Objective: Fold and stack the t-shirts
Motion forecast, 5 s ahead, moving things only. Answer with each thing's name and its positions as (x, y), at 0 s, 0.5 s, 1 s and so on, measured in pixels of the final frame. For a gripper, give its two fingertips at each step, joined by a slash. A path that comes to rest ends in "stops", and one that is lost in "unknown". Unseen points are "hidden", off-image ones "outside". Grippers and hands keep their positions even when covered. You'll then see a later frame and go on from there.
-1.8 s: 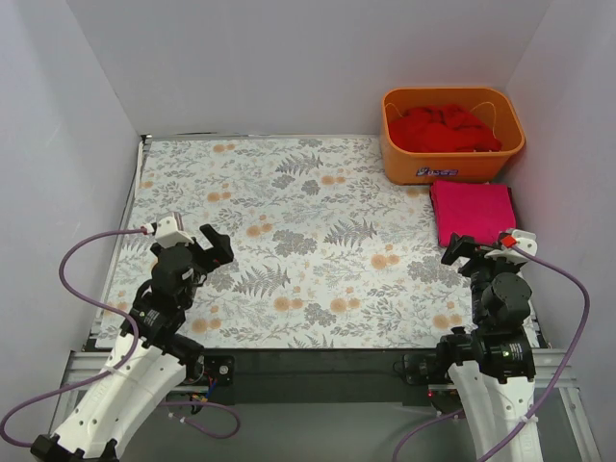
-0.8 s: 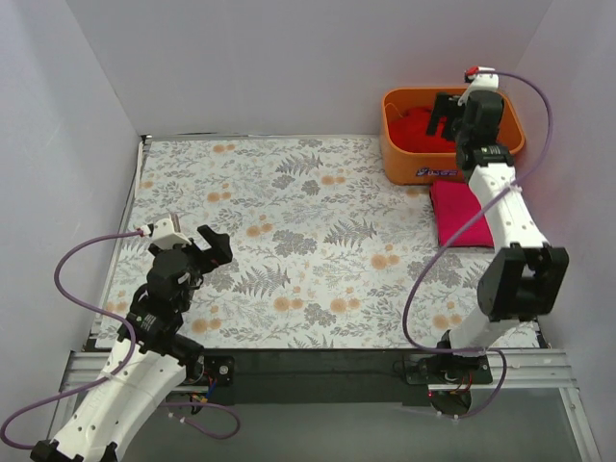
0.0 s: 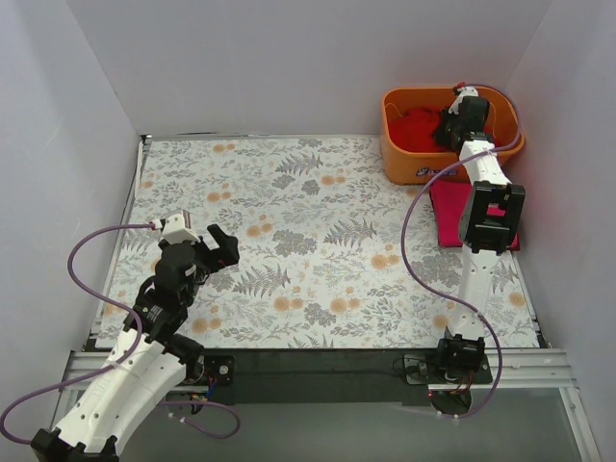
red t-shirt: (444, 132) (439, 126) (438, 123) (351, 148) (281, 188) (307, 251) (314, 256) (314, 256) (317, 254) stops
robot's left gripper: (217, 252)/(232, 229) (217, 252)/(232, 229) (217, 251)/(233, 228) (217, 250)/(232, 228) (214, 249)/(229, 226) (232, 260)/(247, 236) (239, 287)/(248, 269) (238, 285)/(247, 268) (242, 284)/(251, 269) (246, 276)/(253, 266) (251, 268)/(251, 267)
robot's right gripper: (436, 132)/(436, 132) (449, 99)/(449, 99) (446, 89)/(446, 89) (394, 65)/(394, 64) (310, 133)/(310, 132) (358, 240)/(379, 232) (345, 267)/(360, 258) (293, 251)/(302, 244) (311, 238)/(318, 236) (308, 244)/(314, 243) (308, 245)/(314, 244)

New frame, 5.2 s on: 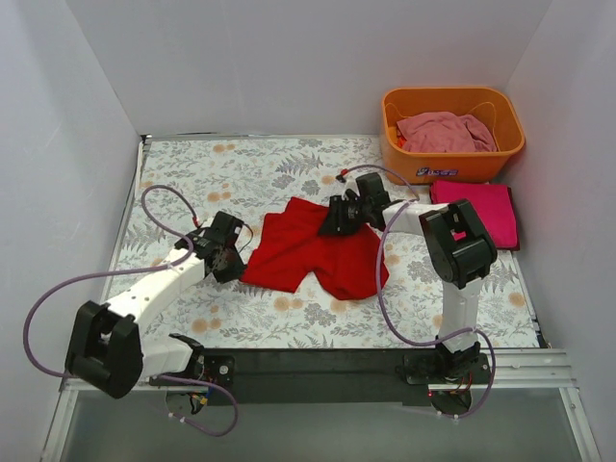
red t-shirt: (319, 250) (315, 250) (314, 249) (310, 246) (300, 223) (293, 222) stops
robot's left gripper: (241, 274)/(241, 274) (242, 288)/(242, 288) (236, 267)/(236, 267) (226, 253)/(226, 253) (181, 164)/(181, 164) (190, 230)/(190, 230) (197, 244)/(197, 244) stops
robot's right gripper: (319, 231)/(326, 230) (323, 235)/(333, 232) (374, 262)/(399, 265) (373, 262)/(373, 262) (390, 156)/(398, 155) (383, 248)/(397, 248) (353, 248)/(365, 250) (344, 236)/(356, 241) (343, 233)/(352, 237) (345, 236)/(351, 239) (345, 237)/(350, 240)

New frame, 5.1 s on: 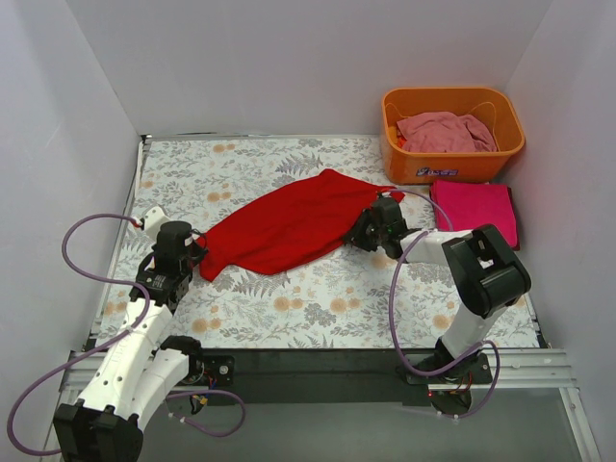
red t-shirt: (293, 222) (293, 222) (290, 203) (287, 172) (292, 212) (310, 274) (307, 269) (311, 265) (311, 264) (307, 264) (304, 264)
robot's left gripper: (198, 241)/(198, 241) (199, 242)/(199, 242) (172, 155)/(172, 155) (65, 77)/(65, 77) (0, 101)/(0, 101) (196, 160)/(196, 160) (212, 172)/(212, 172) (220, 161)/(220, 161) (219, 180)/(225, 160) (223, 255)/(223, 254) (210, 256)/(211, 255)
robot's right gripper: (344, 237)/(350, 240) (347, 236)/(348, 236) (393, 167)/(393, 167) (465, 116)/(465, 116) (502, 125)/(502, 125) (415, 181)/(415, 181) (395, 184)/(395, 184) (412, 174)/(412, 174) (405, 173)/(420, 174) (352, 250)/(364, 247) (356, 266)/(368, 262)

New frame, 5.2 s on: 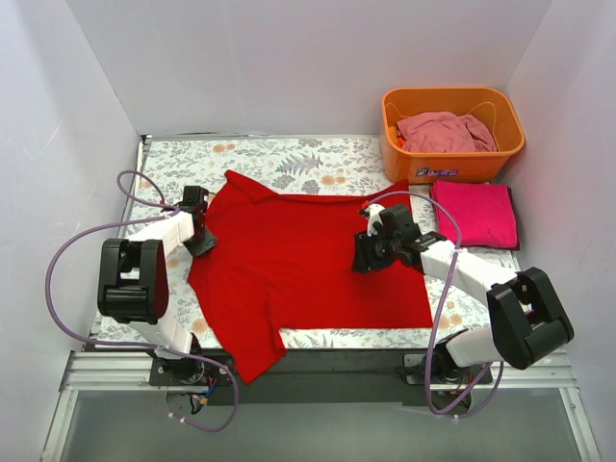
red t-shirt: (303, 264) (304, 264) (304, 263) (300, 263) (300, 263) (306, 263) (321, 264) (321, 264) (315, 265) stops
robot's left gripper: (206, 254)/(208, 250) (206, 272)/(207, 268) (204, 284)/(204, 283) (196, 275)/(199, 264) (195, 262)/(199, 247) (200, 263)/(204, 249) (202, 263)/(206, 248) (215, 269)/(217, 263) (209, 275)/(210, 273) (202, 268)/(205, 253) (216, 244)/(221, 231)
robot's right gripper: (352, 267)/(364, 263) (348, 264)/(359, 260) (388, 263)/(402, 264) (400, 272)/(413, 275) (406, 290)/(416, 295) (413, 284)/(421, 292) (436, 278)/(448, 285) (403, 263)/(417, 266) (402, 265)/(416, 268) (398, 253)/(412, 255) (392, 224)/(408, 224)

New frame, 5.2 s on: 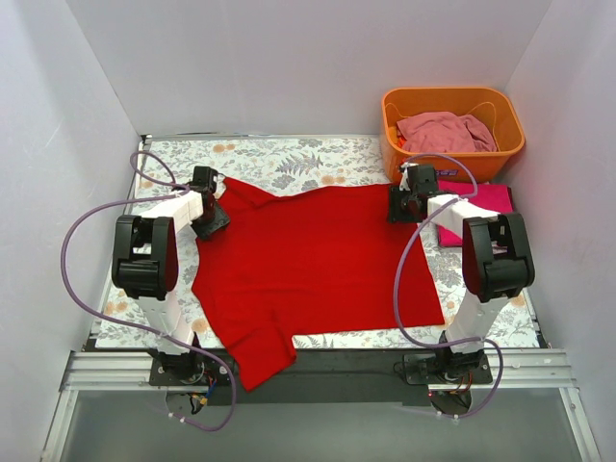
robot's left gripper: (216, 238)/(220, 227) (211, 250)/(215, 238) (208, 243)/(213, 228) (216, 222)/(221, 211) (216, 220)/(219, 214) (212, 221)/(214, 215) (203, 233)/(209, 217) (199, 204)/(201, 188) (207, 207)/(208, 195) (209, 201)/(209, 197) (209, 197)/(209, 197)
robot's right gripper: (389, 218)/(404, 218) (396, 229)/(411, 229) (394, 228)/(409, 228) (389, 216)/(404, 216) (387, 207)/(401, 206) (389, 204)/(403, 203) (389, 212)/(403, 211) (379, 204)/(393, 202) (377, 208)/(391, 205) (376, 210)/(390, 208) (376, 203)/(390, 200)

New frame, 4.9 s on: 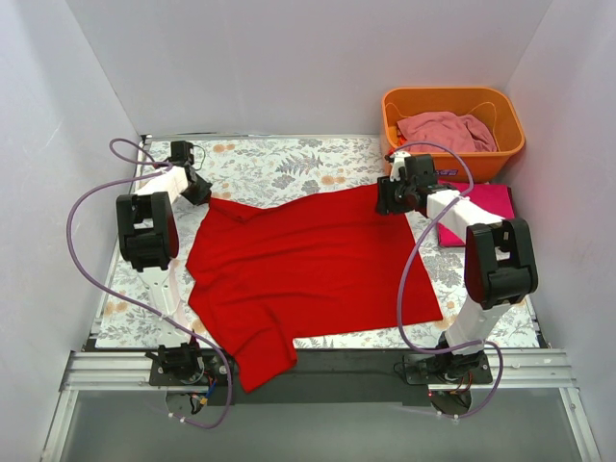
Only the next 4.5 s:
robot's left gripper: (209, 197)/(209, 197) (206, 192)/(206, 192) (201, 186)/(201, 186) (190, 190)/(190, 190) (187, 197)/(187, 197) (185, 199)/(185, 199) (186, 208)/(186, 208) (187, 206)/(187, 206) (189, 205)/(189, 205) (224, 221)/(224, 221)
robot's right gripper: (376, 208)/(390, 206) (377, 193)/(391, 186) (378, 188)/(389, 179) (374, 187)/(384, 179) (362, 178)/(372, 171) (363, 180)/(375, 174) (362, 178)/(369, 175) (363, 178)/(363, 178) (372, 193)/(373, 193) (398, 232)/(400, 232)

